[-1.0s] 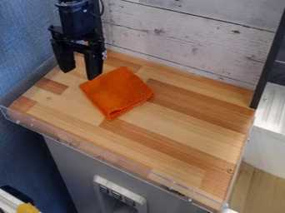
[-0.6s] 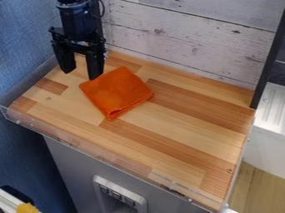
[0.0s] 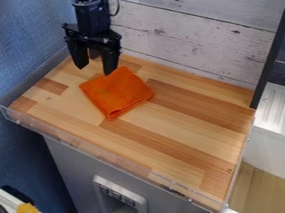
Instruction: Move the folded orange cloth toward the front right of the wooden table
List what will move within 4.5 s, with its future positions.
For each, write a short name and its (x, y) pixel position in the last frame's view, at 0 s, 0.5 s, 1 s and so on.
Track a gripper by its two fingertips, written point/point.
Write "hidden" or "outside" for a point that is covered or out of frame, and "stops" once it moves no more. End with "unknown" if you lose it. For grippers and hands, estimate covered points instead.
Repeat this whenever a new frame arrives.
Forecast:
folded orange cloth: (117, 92) (117, 92) (117, 92) (117, 92) (117, 92) (126, 102) (136, 113) (143, 120) (149, 125) (154, 129)
robot gripper: (82, 67)/(108, 74) (94, 66)/(119, 72) (104, 74)/(118, 77) (110, 86)/(115, 88) (111, 97)/(115, 98) (122, 108)/(126, 110) (132, 120)/(137, 121) (141, 123)/(148, 125) (150, 121)/(159, 124) (156, 120)/(168, 124)

